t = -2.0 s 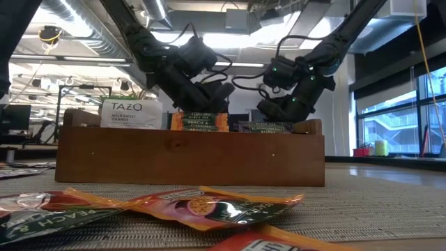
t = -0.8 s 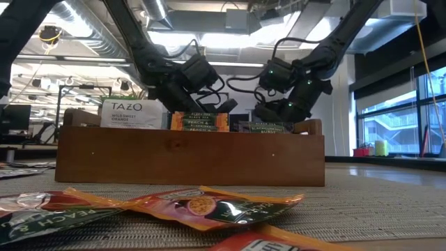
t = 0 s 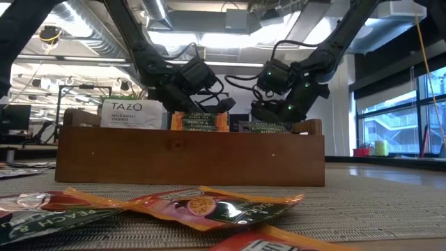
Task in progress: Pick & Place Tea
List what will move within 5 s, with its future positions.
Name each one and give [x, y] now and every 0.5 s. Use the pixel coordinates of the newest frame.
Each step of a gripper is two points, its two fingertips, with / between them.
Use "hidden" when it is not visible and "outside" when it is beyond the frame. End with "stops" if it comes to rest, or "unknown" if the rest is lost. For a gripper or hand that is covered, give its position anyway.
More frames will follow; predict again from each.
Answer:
orange peach tea packet: hidden hidden hidden hidden hidden hidden hidden [220, 97] [223, 56] [209, 68] [193, 86]
robot's left gripper: [222, 165]/[233, 157] [222, 165]/[233, 157] [223, 165]/[233, 156] [226, 163]/[235, 155] [227, 161]/[231, 158] [228, 159]/[228, 159] [232, 149]/[232, 149] [223, 92]/[223, 92] [216, 40]/[216, 40] [204, 44]/[204, 44] [192, 63]/[192, 63]
robot's right gripper: [255, 165]/[260, 167] [257, 166]/[265, 168] [255, 165]/[265, 168] [254, 172]/[264, 174] [248, 170]/[258, 173] [248, 170]/[257, 172] [252, 125]/[258, 127] [269, 97]/[273, 100] [267, 113]/[271, 115] [272, 120]/[275, 121] [273, 120]/[277, 122]

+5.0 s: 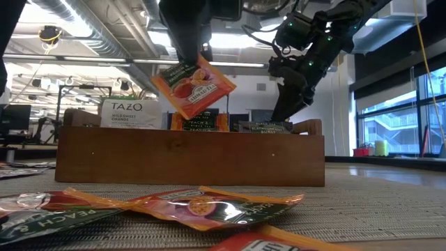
orange peach tea packet: [193, 86] [197, 97] [195, 97] [189, 125] [188, 131] [188, 131] [188, 131] [188, 132] [189, 132] [190, 129] [187, 119]
robot's left gripper: [192, 63]/[192, 63] [195, 73]/[195, 73] [193, 73]/[193, 73] [187, 77]/[185, 71] outside outside outside outside outside stops
robot's right gripper: [273, 120]/[277, 122] [273, 120]/[277, 122] [272, 120]/[277, 122] [263, 112]/[268, 115] [246, 78]/[243, 85] [227, 50]/[222, 60] [187, 100]/[184, 109] [190, 100]/[185, 113] [191, 93]/[186, 109] [191, 88]/[186, 105] [189, 91]/[185, 102]

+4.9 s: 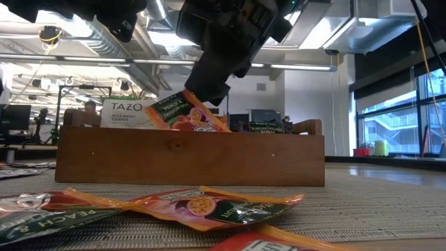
orange peach tea packet: [187, 122] [185, 108] [187, 69] [193, 41] [197, 88] [199, 113] [199, 125] [199, 131] [199, 136] [199, 138] [199, 140]
robot's left gripper: [145, 3]/outside [145, 2]/outside [146, 3]/outside [145, 2]/outside [146, 2]/outside [146, 2]/outside [146, 2]/outside [146, 2]/outside [146, 2]/outside [150, 50]/[147, 41] [146, 102]/[149, 97]
robot's right gripper: [190, 87]/[185, 102] [182, 91]/[182, 94] [186, 40]/[186, 40] [207, 31]/[207, 31] [209, 71]/[209, 71] [206, 99]/[206, 99] [209, 102]/[210, 103] [210, 108]/[211, 109] [208, 72]/[209, 83] [233, 45]/[232, 60] [208, 71]/[208, 82]

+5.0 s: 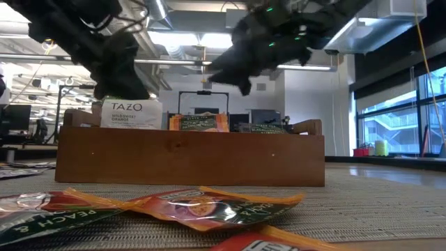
robot's left gripper: [146, 102]/[149, 97] [142, 126]/[145, 124] [139, 143]/[143, 142] [150, 134]/[155, 133] [157, 145]/[162, 145] [155, 163]/[160, 163] [156, 168]/[159, 168] [155, 170]/[157, 170] [155, 169]/[157, 170] [159, 167]/[161, 167] [160, 166]/[163, 166]
robot's right gripper: [208, 71]/[208, 82] [184, 107]/[187, 113] [180, 114]/[186, 120] [184, 108]/[187, 115] [179, 103]/[182, 111] [179, 105]/[182, 113] [199, 125]/[203, 133] [192, 149]/[200, 155] [184, 156]/[194, 165] [181, 155]/[190, 165] [175, 151]/[184, 162]

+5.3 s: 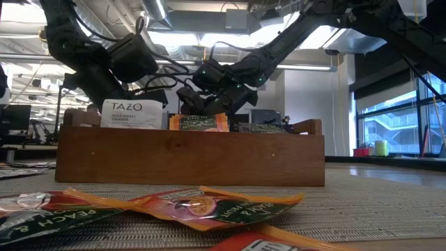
white and orange tea packet: hidden hidden hidden hidden hidden [178, 113] hidden hidden hidden hidden [178, 21]
robot's left gripper: [160, 166]/[162, 167] [156, 169]/[158, 169] [157, 162]/[158, 161] [161, 131]/[161, 130] [145, 140]/[143, 143] [137, 114]/[136, 118] [123, 103]/[123, 105] [117, 102]/[117, 103] [122, 97]/[123, 98] [147, 59]/[149, 53] [156, 64]/[163, 49]
robot's right gripper: [169, 145]/[176, 155] [177, 152]/[181, 156] [180, 152]/[181, 154] [182, 151]/[183, 152] [182, 130]/[183, 132] [184, 113]/[184, 115] [190, 85]/[191, 87] outside outside [214, 10]/[214, 12] [192, 22]/[193, 23]

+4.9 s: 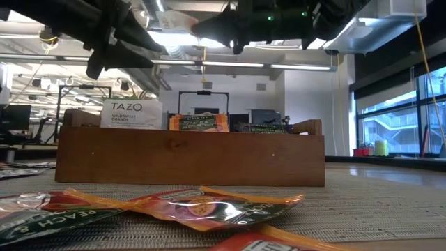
white and orange tea packet: [178, 22] [177, 17] [176, 15] [176, 20] [176, 28] [178, 51] [178, 63] [178, 55] [177, 55] [173, 59] [171, 65]
robot's left gripper: [154, 64]/[162, 50] [164, 42]/[170, 25] [168, 25]/[172, 13] [171, 19]/[171, 19] [167, 24]/[167, 24] [168, 46]/[168, 46] [167, 62]/[167, 61] [167, 48]/[167, 48] [167, 47]/[167, 47] [163, 52]/[163, 52] [160, 59]/[160, 59]
robot's right gripper: [193, 28]/[194, 29] [192, 22]/[192, 23] [191, 21]/[192, 22] [191, 25]/[192, 26] [213, 57]/[216, 60] [221, 58]/[223, 62] [219, 27]/[214, 42] [192, 38]/[187, 60] [183, 57]/[181, 72] [189, 69]/[187, 74] [196, 74]/[194, 77]

